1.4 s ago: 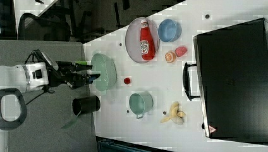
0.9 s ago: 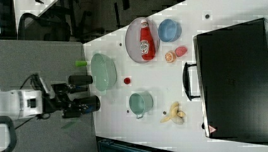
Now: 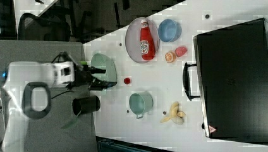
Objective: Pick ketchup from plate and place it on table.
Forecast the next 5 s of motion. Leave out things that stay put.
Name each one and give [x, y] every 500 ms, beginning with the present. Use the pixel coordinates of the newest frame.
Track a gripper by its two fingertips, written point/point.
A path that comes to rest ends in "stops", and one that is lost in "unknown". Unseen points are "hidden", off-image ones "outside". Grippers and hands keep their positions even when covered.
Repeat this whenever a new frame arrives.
red ketchup bottle: [147, 42] [147, 42] [147, 42] [147, 42] [146, 42] [146, 41] [144, 40] [126, 43] [114, 49] [133, 66] [152, 84]
black robot gripper: [106, 71]/[117, 83] [120, 66]/[128, 72] [135, 60]/[140, 62] [141, 52]/[146, 54] [146, 46]/[150, 48] [147, 45]/[152, 46] [146, 44]/[151, 45] [128, 48]/[134, 50] [116, 55]/[123, 56] [135, 73]/[141, 73] [154, 91]/[160, 91]

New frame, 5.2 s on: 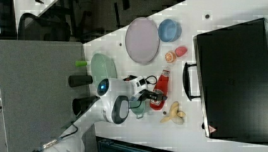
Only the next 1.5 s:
red ketchup bottle: [160, 91] [161, 86] [162, 82] [162, 80]
orange half: [170, 57] [171, 54] [171, 52] [171, 51]
black robot gripper: [162, 98]/[167, 98] [141, 85]/[149, 88] [119, 73]/[131, 78] [108, 65]/[121, 73]

